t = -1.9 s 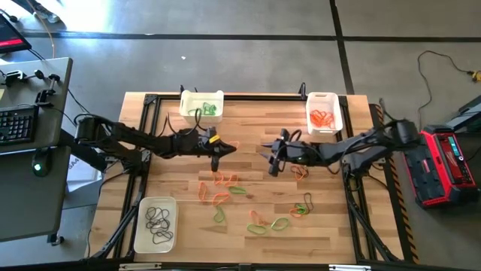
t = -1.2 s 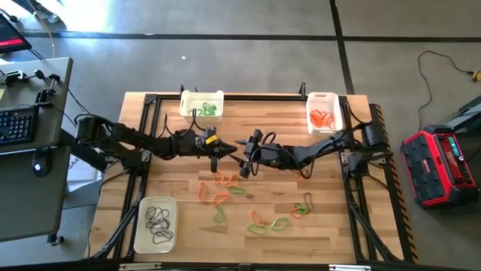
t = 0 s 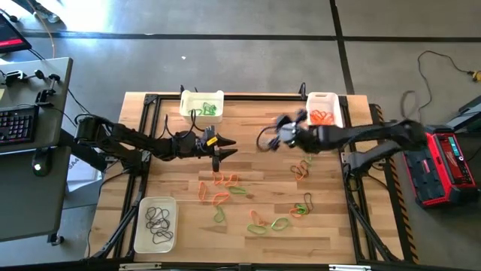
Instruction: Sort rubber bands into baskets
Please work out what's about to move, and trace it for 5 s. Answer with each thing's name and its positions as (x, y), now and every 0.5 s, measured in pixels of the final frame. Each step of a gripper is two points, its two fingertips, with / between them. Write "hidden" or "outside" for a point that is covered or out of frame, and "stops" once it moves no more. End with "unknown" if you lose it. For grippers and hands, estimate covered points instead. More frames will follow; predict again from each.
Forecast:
orange rubber band: (277, 120) (316, 120) (322, 120) (322, 120) (321, 120) stops
robot's right gripper: (274, 121)/(274, 121) (318, 107)/(318, 107) (322, 110)/(322, 110) (320, 112)/(320, 112) (319, 115)/(320, 115) (319, 110)/(327, 108) (306, 138)/(313, 135) (305, 155)/(313, 152) (305, 156)/(309, 154) (279, 144)/(279, 144) (275, 150)/(275, 149)

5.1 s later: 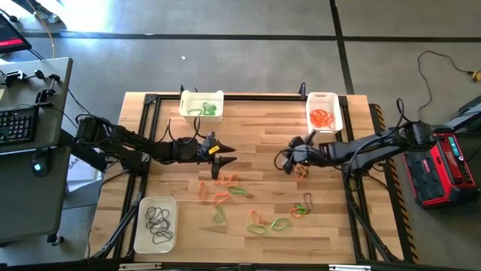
green rubber band: hidden hidden hidden (273, 141) (254, 136) (223, 119) (206, 109) stops
robot's left gripper: (236, 151)/(237, 158) (235, 148)/(237, 155) (235, 148)/(237, 156) (235, 145)/(236, 150) (229, 146)/(229, 146) (212, 145)/(212, 145) (210, 146)/(210, 146) (210, 148)/(210, 148) (211, 150)/(211, 151) stops
robot's right gripper: (282, 153)/(283, 151) (298, 152)/(302, 150) (298, 151)/(299, 151) (279, 143)/(279, 143) (258, 137)/(258, 137) (223, 115)/(223, 115) (209, 105)/(209, 105) (206, 106)/(209, 103) (212, 99)/(212, 99) (209, 107)/(209, 107) (218, 114)/(218, 114)

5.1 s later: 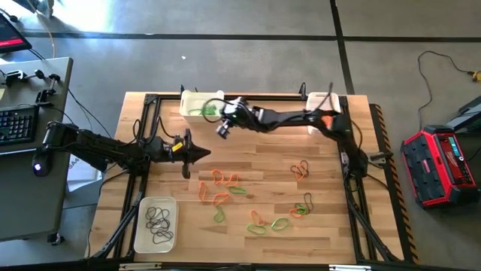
robot's left gripper: (211, 152)/(211, 152) (212, 150)/(212, 150) (217, 156)/(217, 156) (224, 174)/(224, 174) (223, 183)/(223, 188) (222, 195)/(222, 201) (223, 191)/(223, 197) (220, 193)/(220, 193) (230, 182)/(230, 182) (234, 173)/(234, 174) (231, 174)/(232, 179)
robot's right gripper: (222, 115)/(222, 115) (243, 140)/(243, 140) (262, 155)/(262, 155) (265, 159)/(265, 159) (265, 159)/(265, 159) (265, 159)/(265, 159) (265, 159)/(265, 159) (265, 159)/(265, 159) (265, 160)/(265, 157) (263, 168)/(264, 161) (263, 167)/(264, 160)

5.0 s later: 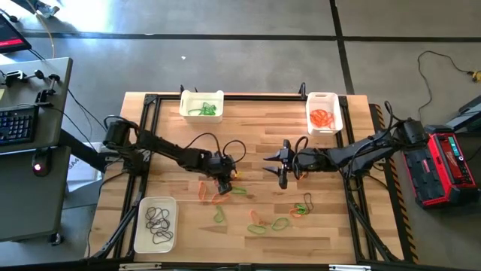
orange rubber band: (233, 178) (234, 178) (247, 167) (253, 164) (259, 161) (268, 149) (299, 125) (317, 116) (319, 117) stops
robot's left gripper: (231, 174)/(232, 179) (232, 173)/(232, 174) (246, 165)/(246, 165) (256, 155)/(256, 155) (260, 157)/(260, 157) (260, 154)/(261, 157) (258, 153)/(260, 161) (256, 157)/(258, 164) stops
robot's right gripper: (263, 167)/(264, 160) (263, 167)/(264, 160) (264, 174)/(264, 166) (262, 166)/(263, 158) (262, 161)/(262, 159) (267, 151)/(267, 151) (303, 122)/(303, 122) (325, 115)/(325, 115) (317, 116)/(326, 114) (299, 155)/(304, 149) (298, 164)/(301, 157)

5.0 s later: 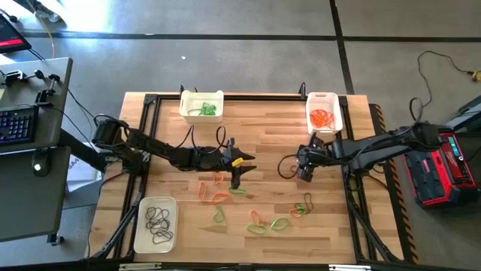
orange rubber band: (300, 172) hidden hidden hidden (318, 119) (321, 118) hidden hidden hidden hidden (321, 118)
robot's left gripper: (255, 159)/(256, 166) (255, 159)/(256, 166) (255, 158)/(256, 166) (255, 158)/(256, 166) (254, 158)/(256, 166) (254, 158)/(256, 166) (254, 160)/(255, 167) (254, 160)/(255, 167) (254, 161)/(255, 169) (250, 165)/(250, 171) (225, 182)/(224, 185)
robot's right gripper: (298, 164)/(301, 157) (298, 165)/(300, 160) (293, 160)/(293, 160) (304, 127)/(304, 127) (329, 116)/(329, 116) (336, 115)/(336, 115) (334, 112)/(334, 112) (331, 116)/(331, 116) (325, 116)/(328, 117) (320, 112)/(324, 111) (299, 125)/(299, 125)

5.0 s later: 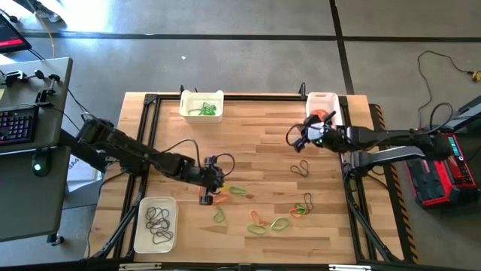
robot's left gripper: (224, 182)/(224, 186) (220, 177)/(222, 182) (224, 177)/(224, 178) (234, 182)/(234, 182) (243, 184)/(243, 184) (244, 185)/(244, 185) (241, 172)/(242, 178) (234, 167)/(237, 173) (234, 167)/(236, 173) (234, 167)/(236, 173) (234, 172)/(235, 179)
robot's right gripper: (298, 127)/(298, 127) (294, 133)/(297, 131) (287, 143)/(287, 143) (262, 166)/(262, 165) (247, 182)/(247, 175) (242, 176)/(242, 176) (247, 171)/(247, 171) (286, 134)/(286, 134) (320, 113)/(320, 113) (324, 118)/(325, 117) (321, 117)/(326, 116)

